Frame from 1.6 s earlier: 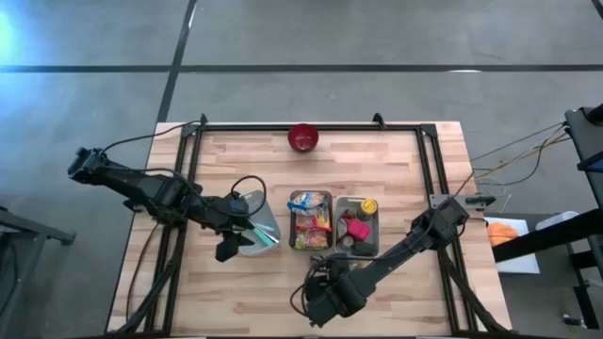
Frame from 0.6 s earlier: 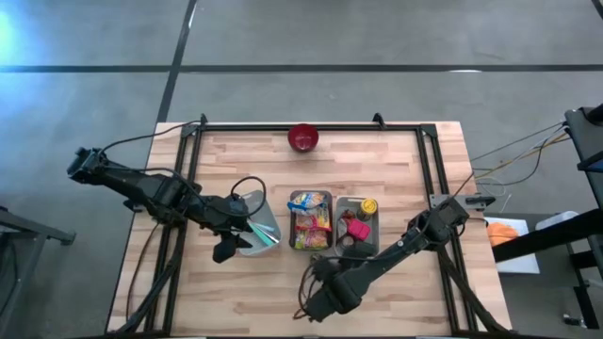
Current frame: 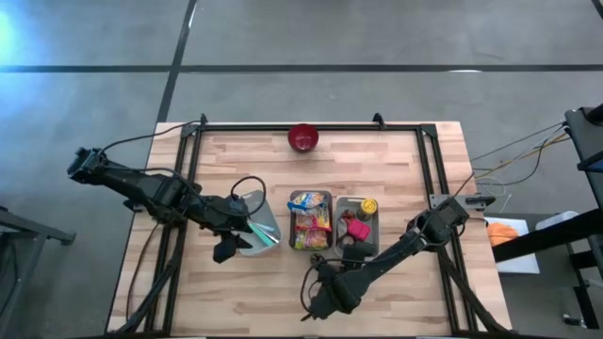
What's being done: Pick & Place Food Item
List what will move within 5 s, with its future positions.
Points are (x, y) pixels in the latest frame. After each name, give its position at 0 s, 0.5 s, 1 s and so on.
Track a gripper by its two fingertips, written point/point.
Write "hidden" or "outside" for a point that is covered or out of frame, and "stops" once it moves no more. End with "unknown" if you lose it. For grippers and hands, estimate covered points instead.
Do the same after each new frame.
clear spice jar with orange contents: hidden hidden hidden hidden hidden (308, 225) (300, 230) (286, 237) (274, 244) (272, 248) (269, 252)
robot's left gripper: (251, 233)/(251, 247) (251, 233)/(251, 247) (251, 233)/(251, 247) (251, 233)/(251, 247) (261, 225)/(261, 239) (274, 221)/(271, 228) (268, 215)/(259, 227) (260, 211)/(251, 232) (271, 231)/(260, 251) (269, 241)/(256, 260) (282, 239)/(260, 269)
robot's right gripper: (347, 278)/(350, 264) (350, 277)/(353, 263) (349, 279)/(350, 267) (338, 286)/(342, 275) (317, 279)/(326, 269) (301, 244)/(311, 231) (292, 225)/(301, 210) (275, 251)/(279, 238) (270, 255)/(272, 245) (267, 258)/(269, 248) (264, 264)/(264, 254)

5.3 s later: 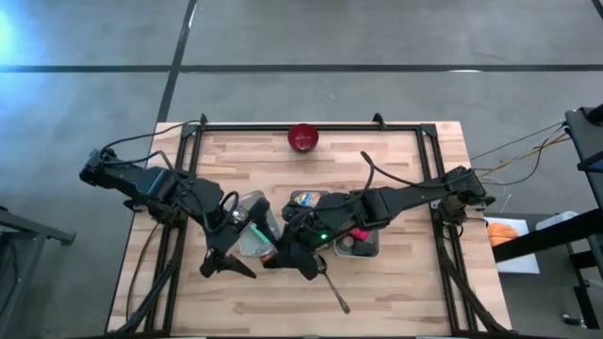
clear spice jar with orange contents: (268, 252) (255, 255) (254, 258) (254, 237) (256, 206) (261, 203) (263, 202) (279, 213) hidden hidden hidden
robot's left gripper: (280, 250)/(255, 278) (275, 260)/(259, 276) (271, 265)/(257, 277) (264, 248)/(253, 263) (264, 197)/(260, 215) (264, 195)/(260, 213) (264, 193)/(260, 212) (261, 184)/(254, 218) (248, 185)/(242, 215) (246, 189)/(241, 217) (240, 188)/(234, 215)
robot's right gripper: (263, 264)/(264, 254) (258, 271)/(258, 262) (256, 274)/(256, 265) (251, 260)/(255, 247) (250, 216)/(255, 206) (252, 207)/(256, 198) (253, 205)/(256, 199) (269, 215)/(273, 207) (324, 211)/(332, 202) (341, 207)/(348, 198) (369, 222)/(374, 212)

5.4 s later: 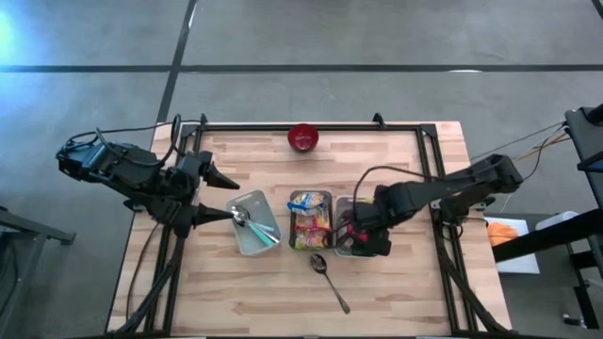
robot's right gripper: (374, 231)/(376, 219) (370, 225)/(371, 213) (371, 225)/(372, 213) (371, 226)/(371, 215) (369, 229)/(369, 217) (368, 233)/(367, 222) (366, 236)/(365, 225) (366, 242)/(366, 231) (366, 244)/(365, 233) (367, 249)/(366, 233) (363, 253)/(363, 231)

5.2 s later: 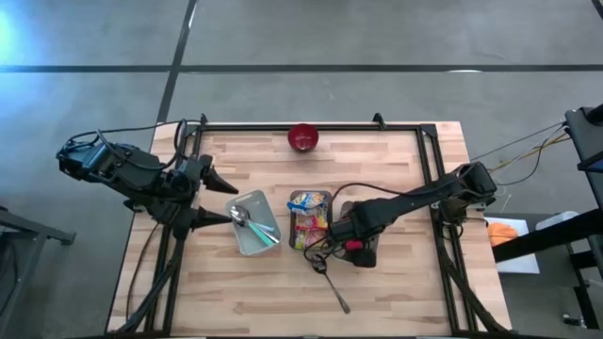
robot's left gripper: (239, 192)/(233, 220) (238, 194)/(232, 221) (238, 195)/(231, 222) (234, 194)/(227, 221) (224, 188)/(216, 214) stops
robot's right gripper: (360, 251)/(360, 229) (364, 252)/(364, 229) (359, 254)/(361, 231) (344, 246)/(342, 230) (342, 245)/(340, 234) (342, 245)/(340, 234) (340, 249)/(338, 238) (340, 252)/(337, 234) (341, 246)/(338, 233) (345, 246)/(342, 234) (344, 240)/(341, 227)

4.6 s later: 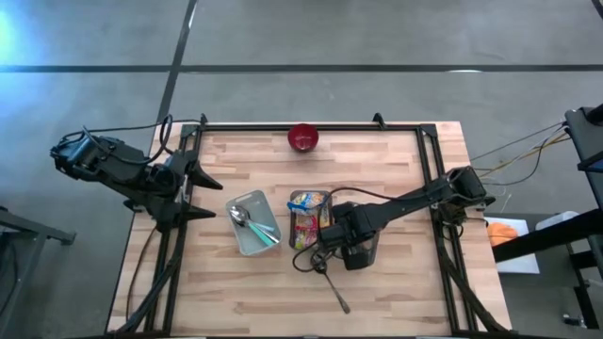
robot's right gripper: (345, 246)/(342, 233) (343, 239)/(341, 227) (346, 238)/(344, 226) (347, 238)/(344, 226) (344, 234)/(343, 232) (341, 233)/(341, 233) (342, 230)/(342, 230) (346, 225)/(346, 225) (347, 216)/(347, 216) (351, 219)/(351, 219) (349, 222)/(351, 221)

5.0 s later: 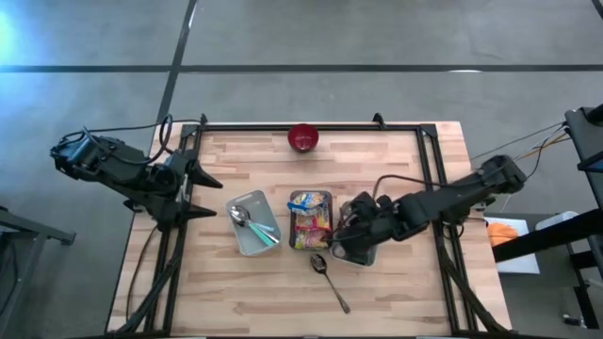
long metal spoon: (330, 282) (330, 282) (330, 282) (330, 282) (330, 282) (330, 282) (330, 282) (330, 283) (329, 284) (326, 295) (305, 290)
dark spice bottle: (351, 255) hidden hidden (351, 255) (352, 254) (354, 246) stops
robot's left gripper: (224, 187)/(217, 213) (222, 187)/(217, 214) (221, 188)/(216, 214) (220, 188)/(216, 214) (220, 188)/(216, 214) (220, 188)/(216, 214) (220, 188)/(216, 214) (219, 188)/(215, 214) (219, 188)/(215, 214) (220, 189)/(217, 214) (236, 199)/(235, 223)
robot's right gripper: (349, 222)/(351, 221) (329, 264)/(337, 257) (324, 283)/(332, 274) (323, 295)/(331, 287) (337, 288)/(344, 280) (350, 270)/(357, 262) (340, 272)/(348, 264) (328, 284)/(336, 276) (325, 287)/(328, 284) (323, 296)/(323, 295) (300, 283)/(300, 283)

